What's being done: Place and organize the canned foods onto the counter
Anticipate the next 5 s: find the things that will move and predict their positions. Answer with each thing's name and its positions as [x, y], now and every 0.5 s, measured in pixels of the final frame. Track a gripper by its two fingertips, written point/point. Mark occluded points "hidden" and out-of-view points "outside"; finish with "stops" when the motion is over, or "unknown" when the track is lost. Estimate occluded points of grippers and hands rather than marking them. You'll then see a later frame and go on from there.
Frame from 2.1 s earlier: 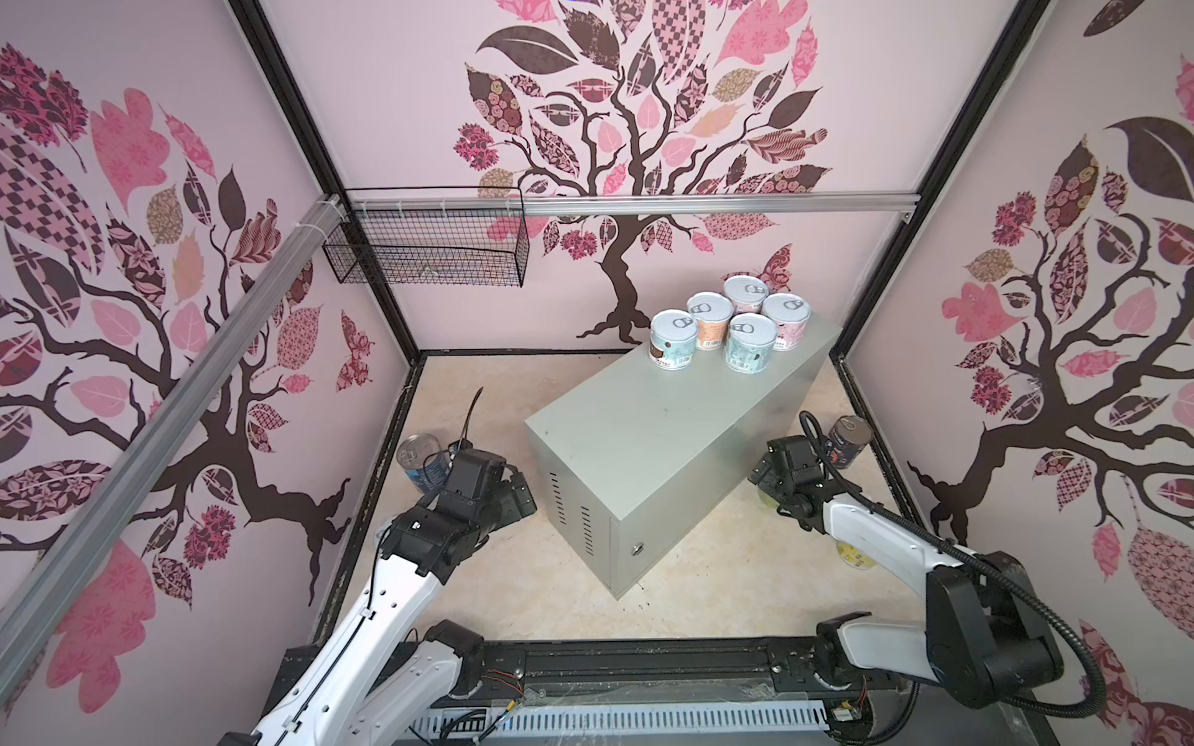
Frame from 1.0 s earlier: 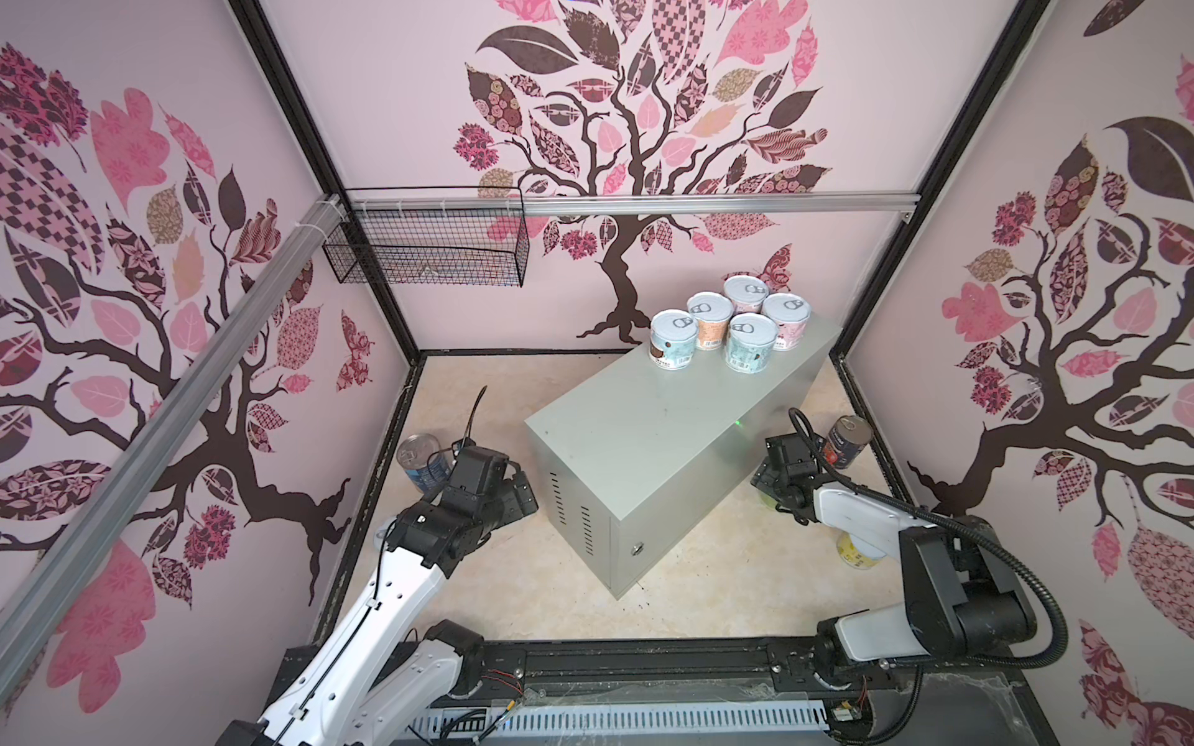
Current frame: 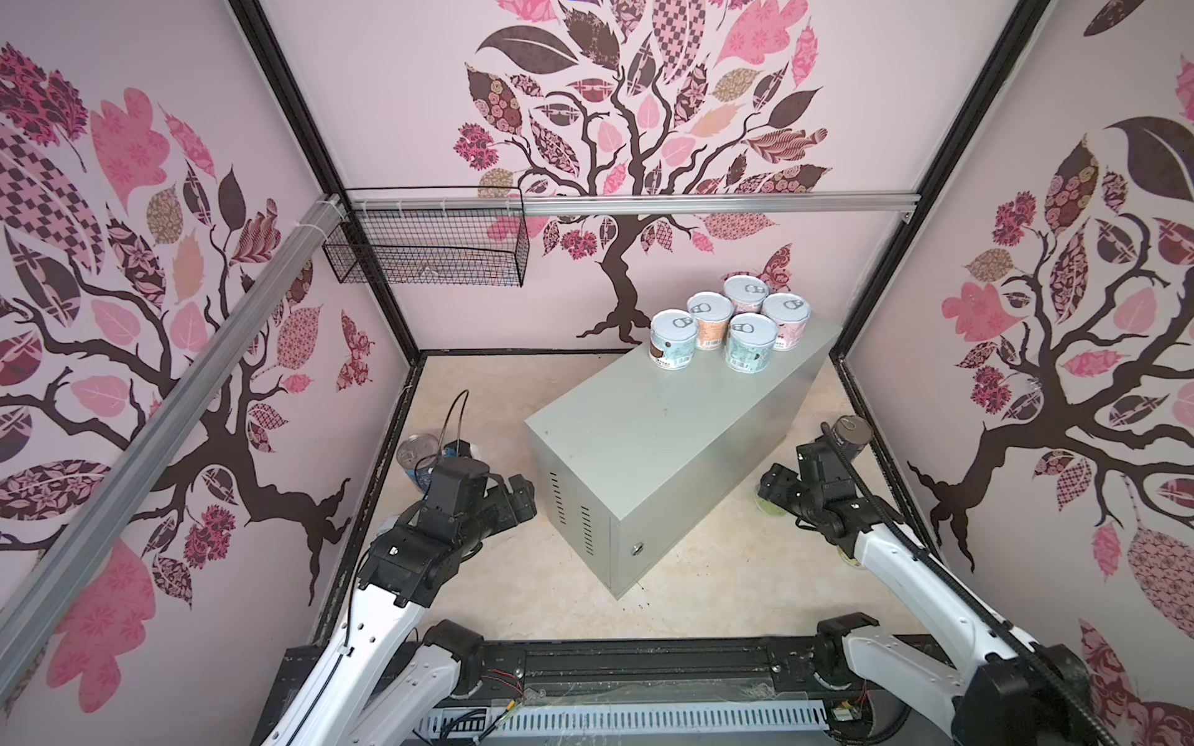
green can: [778, 494] [781, 487] [784, 479] [785, 448] [769, 418] [727, 390] [713, 378] [707, 371] stops
right gripper: [767, 472]/[765, 498] [770, 466]/[777, 496] [774, 461]/[789, 494] [775, 429]/[793, 464] [758, 400]/[775, 435] [714, 373]/[725, 410] [695, 362]/[703, 399] [684, 355]/[690, 393] [679, 347]/[685, 390] [675, 343]/[683, 390] [703, 345]/[712, 390]

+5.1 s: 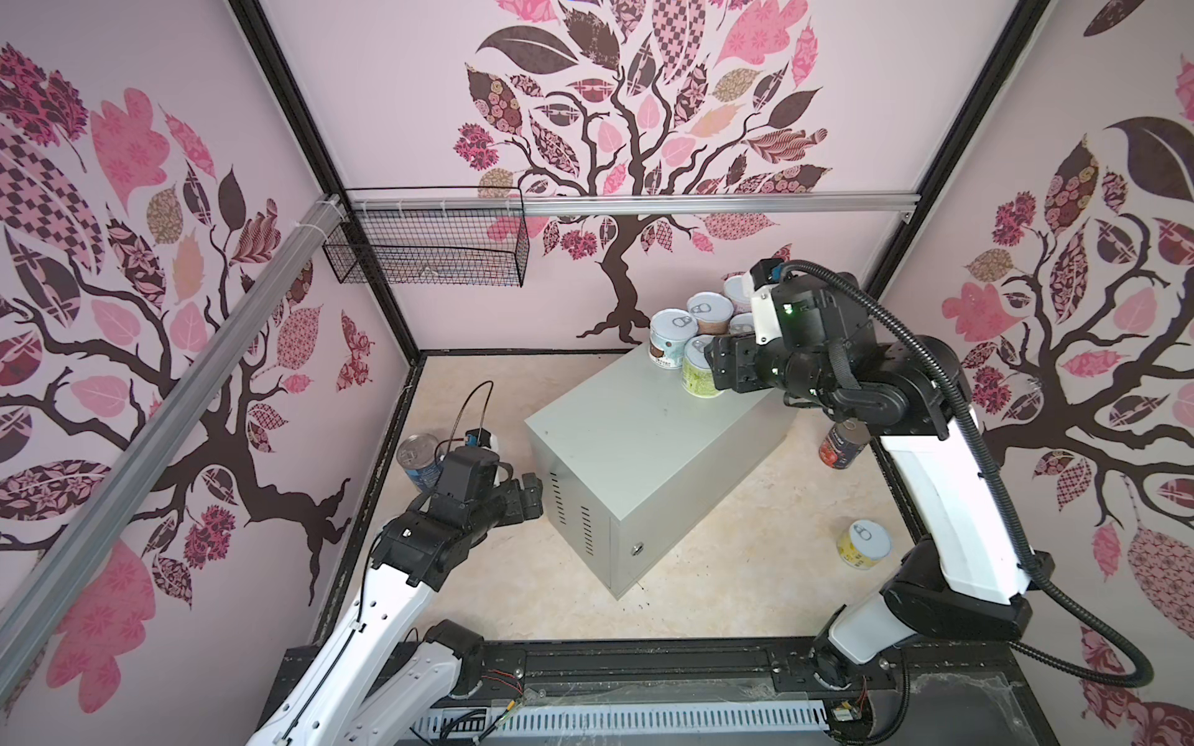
right gripper: [709, 345]/[718, 390] [687, 369]/[707, 414] [666, 373]/[679, 418] [668, 366]/[677, 410] [664, 364]/[677, 407] [694, 402]/[705, 443] [723, 440]/[733, 480] [753, 470]/[759, 508] [788, 472]/[776, 504] [806, 484]/[809, 519] [821, 501]/[846, 543]

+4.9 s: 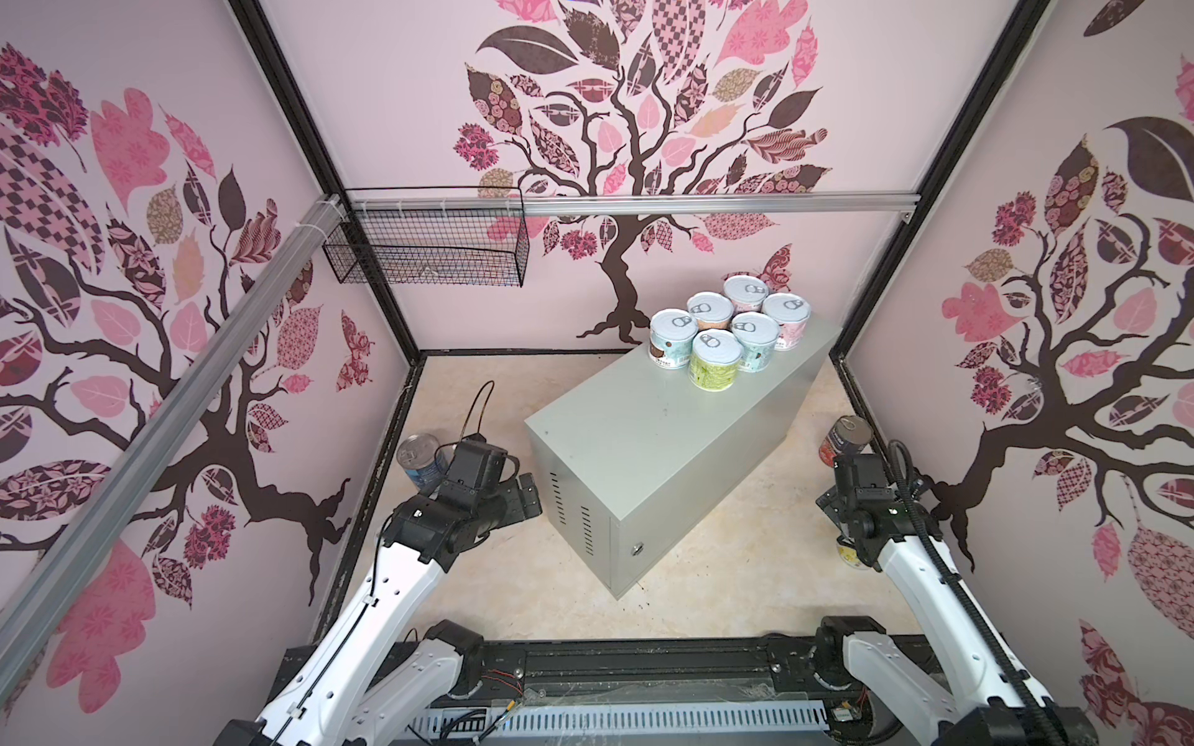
yellow can: [862, 543] hidden [860, 541] hidden [853, 524] [849, 518] [845, 511] [842, 507] [827, 498] [803, 491] [805, 478]
right gripper: [819, 498]/[841, 535] [832, 516]/[873, 588] [826, 506]/[868, 577] [823, 501]/[865, 569] [817, 493]/[864, 555] [813, 488]/[865, 543] [813, 489]/[864, 533] [813, 488]/[862, 527] [805, 482]/[837, 513] [791, 470]/[793, 495] [791, 458]/[800, 486]

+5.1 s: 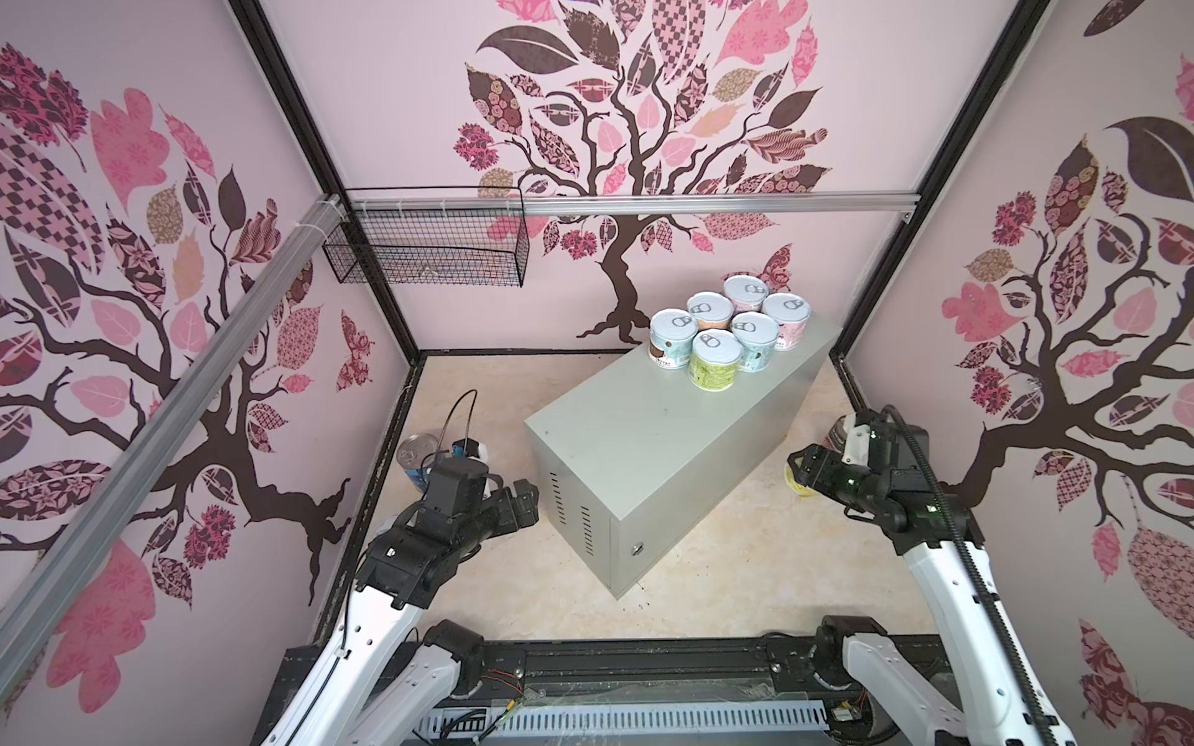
yellow can: [806, 476] [809, 450] [817, 412] [776, 383] [691, 390] [644, 391] [633, 389] stops
left gripper: [532, 481]/[535, 522] [524, 488]/[529, 529] [520, 479]/[526, 522] [520, 476]/[524, 519] [518, 476]/[522, 520] [515, 477]/[518, 520] [507, 473]/[511, 519] [505, 468]/[506, 518] [514, 459]/[506, 516] [532, 445]/[512, 508] [564, 427]/[538, 483]
right gripper: [791, 457]/[802, 485] [792, 433]/[811, 468] [800, 392]/[823, 433] [755, 366]/[785, 407] [668, 380]/[689, 421] [618, 383]/[634, 427] [603, 381]/[619, 426] [592, 379]/[609, 423] [613, 365]/[632, 414] [662, 356]/[683, 414] [730, 396]/[747, 456]

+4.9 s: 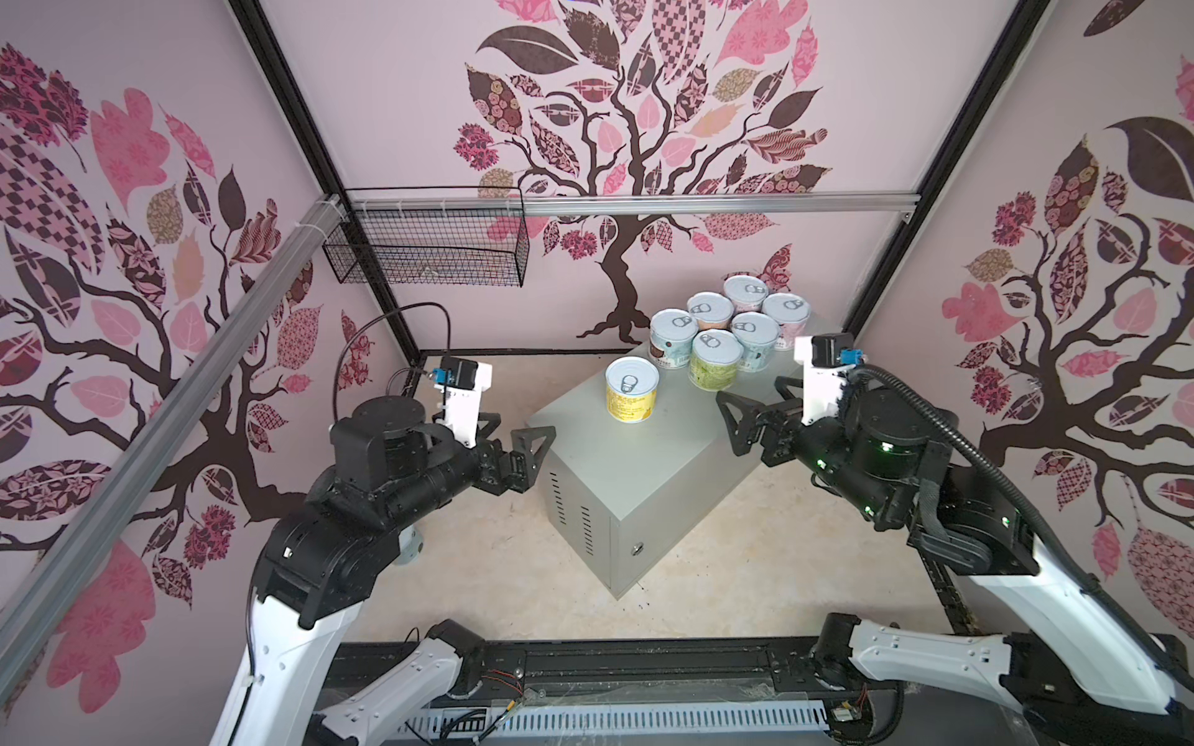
yellow can: [631, 388] [631, 388] [632, 386] [634, 382] [639, 372] [640, 366] stops
left gripper: [554, 429]/[528, 487] [603, 421]/[580, 470] [631, 410]/[611, 459] [640, 399]/[621, 446] [646, 391]/[630, 436] [649, 384]/[634, 427] [647, 380]/[633, 424] [619, 386]/[607, 437] [560, 420]/[554, 475] [543, 438]/[542, 489] [525, 457]/[531, 504]
right gripper: [718, 394]/[737, 453] [776, 405]/[785, 466] [762, 423]/[771, 478] [750, 431]/[759, 483] [744, 433]/[756, 485] [744, 435]/[756, 487] [744, 438]/[756, 490] [745, 450]/[762, 501] [755, 468]/[774, 517] [762, 467]/[774, 507] [768, 465]/[774, 498]

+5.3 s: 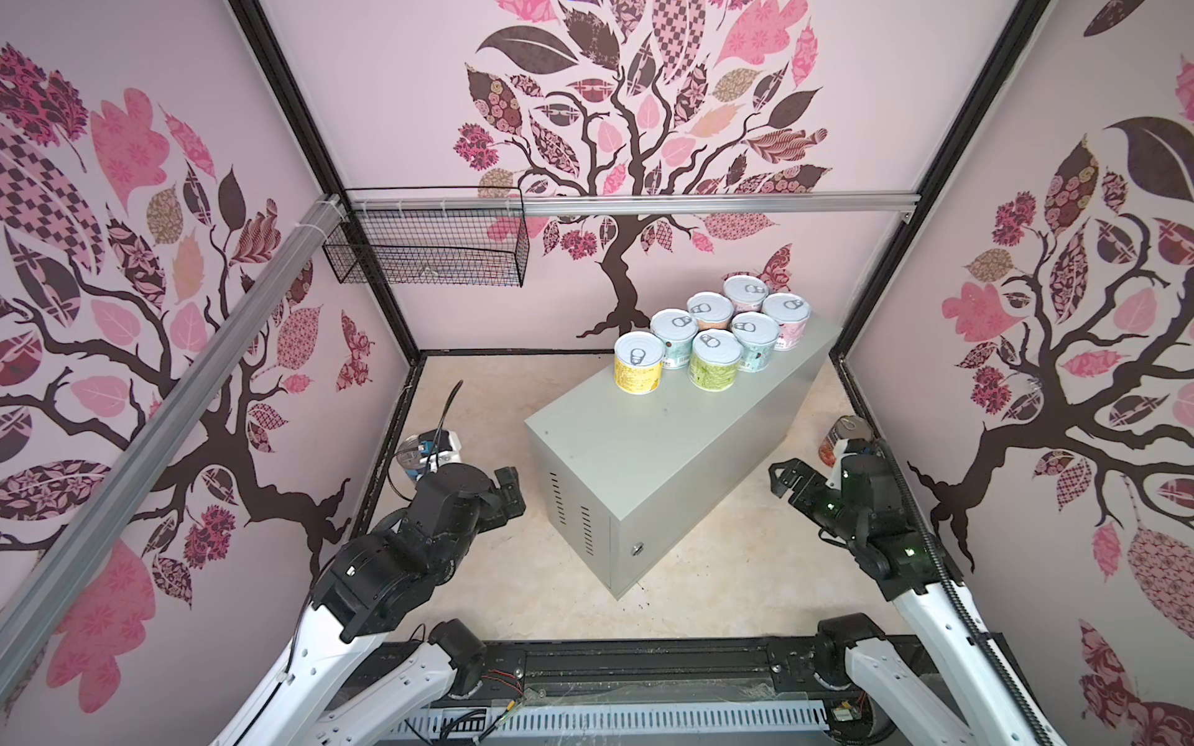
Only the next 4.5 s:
green can: [714, 360] [714, 360] [714, 360] [714, 360] [703, 348] [683, 327] [674, 320] [664, 313] stops
yellow can: [638, 362] [638, 362] [638, 362] [638, 362] [630, 355] [615, 343] [609, 340] stops
grey metal cabinet: [675, 440] [675, 440] [675, 440] [675, 440] [663, 433] [642, 419] [635, 413] [627, 407] stops
light blue and brown can: [674, 338] [674, 338] [674, 338] [674, 338] [661, 329] [638, 315] [630, 311] [621, 306] stops
orange can: [709, 319] [709, 319] [709, 319] [709, 319] [693, 309] [664, 293] [653, 288] [642, 283] stops
pale pink can: [744, 300] [744, 300] [744, 300] [744, 300] [724, 290] [688, 272] [674, 267] [660, 261] stops
pink can: [784, 321] [784, 321] [784, 321] [784, 321] [764, 307] [729, 282] [715, 274] [701, 267] stops
teal can: [752, 341] [752, 341] [752, 341] [752, 341] [736, 328] [708, 305] [696, 297] [685, 289] stops
left gripper: [515, 468]/[524, 513] [519, 469]/[526, 515] [522, 470]/[527, 517] [526, 472]/[529, 521] [528, 476]/[530, 525] [521, 475]/[526, 522] [505, 470]/[517, 512] [489, 464]/[507, 502] [457, 463]/[478, 490] [428, 464]/[449, 484]
right gripper: [772, 464]/[774, 492] [774, 451]/[768, 478] [775, 437]/[763, 464] [774, 430]/[758, 455] [759, 414]/[744, 439] [736, 393]/[723, 417] [719, 400]/[717, 421] [701, 407]/[711, 425] [723, 450]/[738, 480] [717, 486]/[737, 516]

